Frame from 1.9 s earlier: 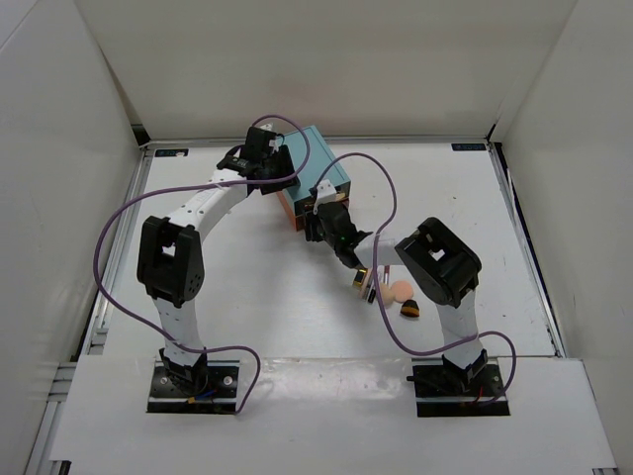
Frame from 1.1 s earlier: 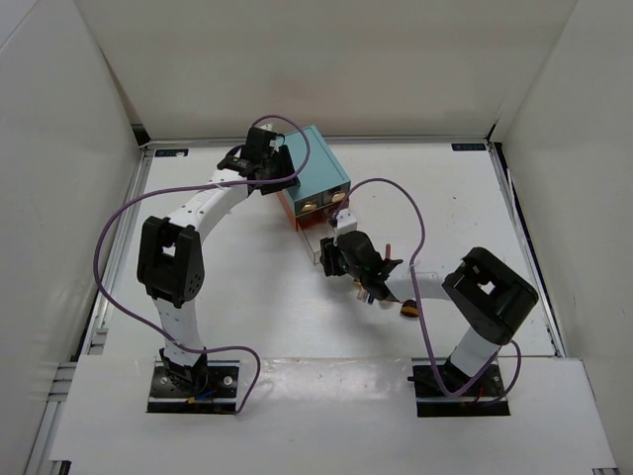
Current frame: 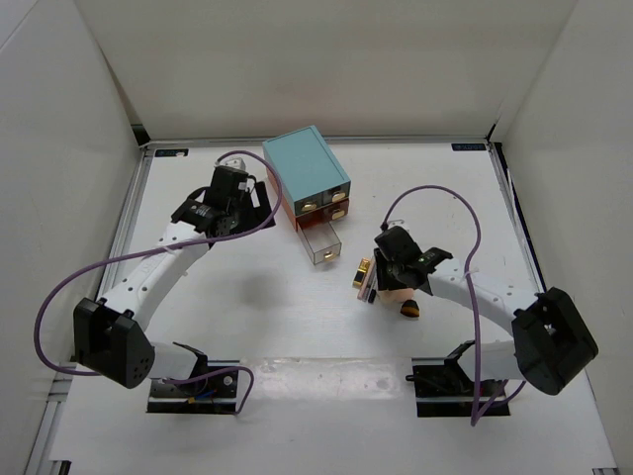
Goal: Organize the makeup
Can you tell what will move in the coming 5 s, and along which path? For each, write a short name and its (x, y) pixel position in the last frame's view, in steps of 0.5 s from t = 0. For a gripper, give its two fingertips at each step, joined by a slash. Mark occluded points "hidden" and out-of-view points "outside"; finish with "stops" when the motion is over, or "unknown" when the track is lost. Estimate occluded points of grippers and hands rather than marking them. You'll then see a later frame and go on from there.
beige makeup sponge: (387, 295) (387, 295) (382, 285) (335, 234) (329, 239) (322, 243) stops
round pink powder puff: (403, 291) (403, 291) (403, 291) (403, 291) (403, 291) (403, 291) (403, 291) (404, 291) (409, 284) (364, 239) (329, 232)
robot's right gripper: (380, 283)/(393, 281) (378, 290)/(387, 289) (382, 280)/(382, 280) (329, 230)/(330, 230) (313, 226)/(330, 221) (353, 236)/(375, 232) (397, 285)/(420, 288) (407, 288)/(417, 290) (414, 282)/(414, 282) (376, 229)/(376, 229) (322, 217)/(325, 217)

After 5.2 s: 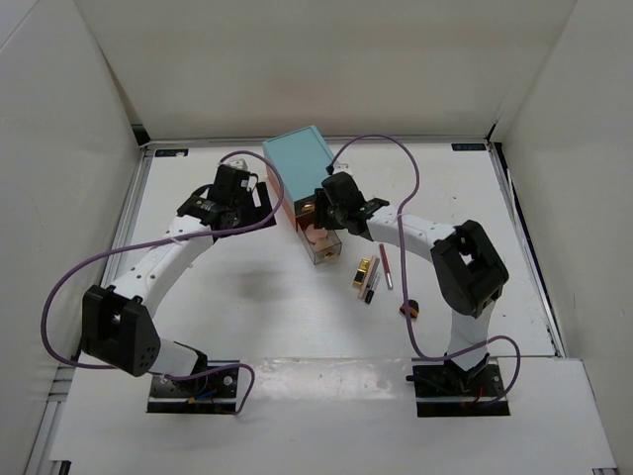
clear drawer with gold knob: (318, 239) (318, 239) (318, 239) (318, 239) (318, 239) (318, 239) (318, 239) (318, 239) (317, 237) (310, 223) (304, 209)
stubby black and brown brush: (409, 309) (409, 309) (411, 310) (411, 309) (395, 289) (354, 240) (320, 224) (318, 228) (318, 227) (316, 225) hidden
robot's left gripper: (241, 229)/(272, 221) (243, 229)/(273, 222) (246, 232)/(277, 225) (247, 238)/(278, 231) (246, 239)/(276, 232) (244, 234)/(275, 227) (243, 226)/(275, 218) (264, 194)/(293, 186) (277, 192)/(294, 187) stops
robot's right gripper: (315, 220)/(329, 220) (350, 235)/(373, 237) (403, 298)/(424, 306) (402, 303)/(417, 308) (399, 291)/(414, 296) (334, 228)/(347, 229) (307, 219)/(326, 218) (333, 226)/(340, 226) (343, 259)/(348, 258) (321, 236)/(325, 236) (316, 222)/(324, 223)

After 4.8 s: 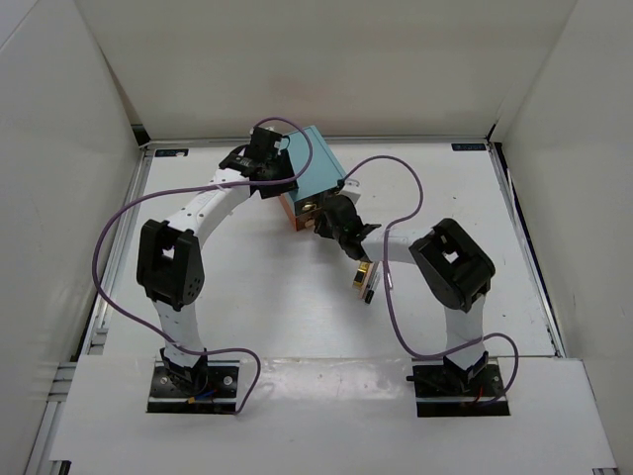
clear drawer with gold knob: hidden (327, 199) (327, 199) (327, 199) (331, 207) (339, 225) (345, 236) stops
red lip gloss with silver cap: (386, 266) (386, 266) (386, 266) (386, 266) (386, 266) hidden hidden hidden (404, 263) (405, 259) (399, 240)
clear tube with black cap: (373, 289) (373, 289) (373, 289) (373, 289) (373, 289) (373, 289) (375, 289) (382, 292) stops
robot's left gripper: (280, 194)/(296, 189) (279, 197)/(295, 192) (279, 197)/(296, 192) (279, 197)/(296, 192) (279, 197)/(295, 193) (278, 198)/(295, 194) (277, 199)/(295, 195) (261, 192)/(292, 188) (249, 208)/(281, 204) (248, 220)/(280, 216) (246, 221)/(278, 218)
robot's right gripper: (317, 221)/(322, 222) (325, 220)/(339, 222) (334, 227)/(351, 222) (328, 215)/(346, 210) (330, 213)/(341, 211) (341, 242)/(352, 239) (346, 259)/(359, 256) (343, 249)/(362, 243) (399, 248)/(416, 249) (405, 259)/(408, 259) (404, 243)/(406, 243)

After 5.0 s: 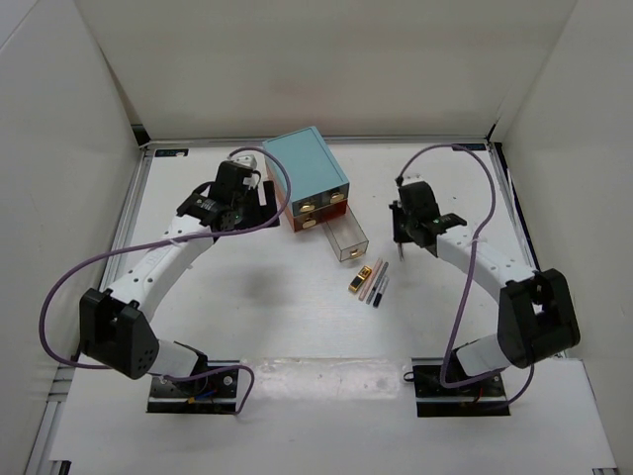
red lip gloss with silver cap: (399, 238) (346, 221) (342, 229) (341, 236) hidden hidden (340, 237) stops
gold and black lipstick: (360, 279) (360, 279) (360, 279) (360, 279) (360, 279) (360, 279) hidden (360, 279) hidden hidden (351, 237)
robot's left gripper: (245, 223)/(277, 220) (243, 230)/(274, 226) (244, 232)/(275, 228) (259, 236)/(290, 238) (314, 269)/(339, 283) (343, 273)/(361, 284) (351, 273)/(365, 281) (354, 274)/(365, 280) (360, 269)/(368, 273) (352, 218)/(361, 219) (334, 220)/(362, 218)
robot's right gripper: (396, 233)/(398, 233) (341, 217)/(343, 216) (338, 227)/(341, 226) (340, 218)/(356, 213) (396, 260)/(415, 264) (424, 260)/(445, 270) (433, 262)/(455, 273) (437, 261)/(459, 272) (436, 261)/(459, 271) (429, 257)/(452, 266) (420, 260)/(442, 269)

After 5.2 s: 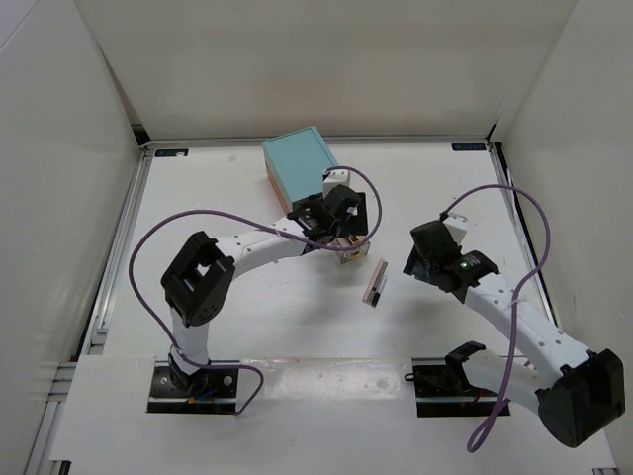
clear tube with black cap: (379, 291) (380, 291) (385, 293) (389, 287) (355, 225) (349, 237) hidden hidden hidden hidden hidden
peach cosmetic stick: (373, 280) (373, 280) (372, 280) (370, 279) (364, 276) (360, 275) (360, 275) hidden hidden hidden hidden
robot's left gripper: (332, 223)/(362, 222) (320, 241)/(352, 248) (305, 255)/(336, 261) (300, 257)/(332, 263) (284, 263)/(316, 268) (298, 273)/(327, 283) (333, 275)/(352, 285) (348, 276)/(358, 282) (348, 281)/(351, 283) (357, 272)/(360, 274) (364, 230)/(368, 230)
robot's right gripper: (411, 266)/(429, 273) (381, 282)/(395, 286) (378, 289)/(388, 291) (396, 291)/(398, 291) (351, 222)/(352, 222) (341, 225)/(357, 219) (389, 225)/(409, 225) (408, 234)/(429, 236) (421, 238)/(443, 241) stops

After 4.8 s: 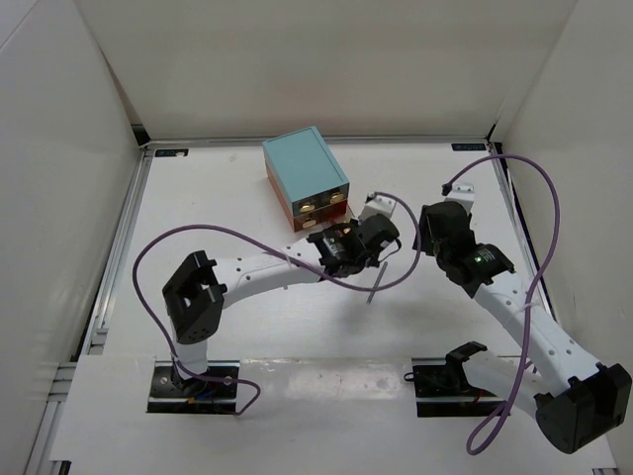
thin grey eyeliner pencil: (377, 283) (377, 283) (377, 283) (377, 283) (377, 283) (377, 283) (375, 279) (394, 274) (357, 230) (348, 232) (348, 237)
robot's left gripper: (366, 246)/(370, 247) (359, 237)/(363, 236) (348, 237)/(351, 236) (346, 238)/(349, 237) (337, 236)/(366, 228) (285, 228)/(319, 218) (234, 242)/(265, 224) (229, 225)/(260, 209) (231, 226)/(261, 215) (224, 224)/(254, 212) (254, 197)/(281, 186)
robot's right gripper: (422, 234)/(443, 237) (423, 234)/(444, 237) (425, 235)/(447, 239) (428, 236)/(449, 241) (421, 243)/(443, 247) (377, 274)/(393, 275) (374, 276)/(377, 276) (398, 270)/(398, 270) (352, 225)/(352, 225) (342, 229)/(348, 225) (349, 230)/(352, 228)

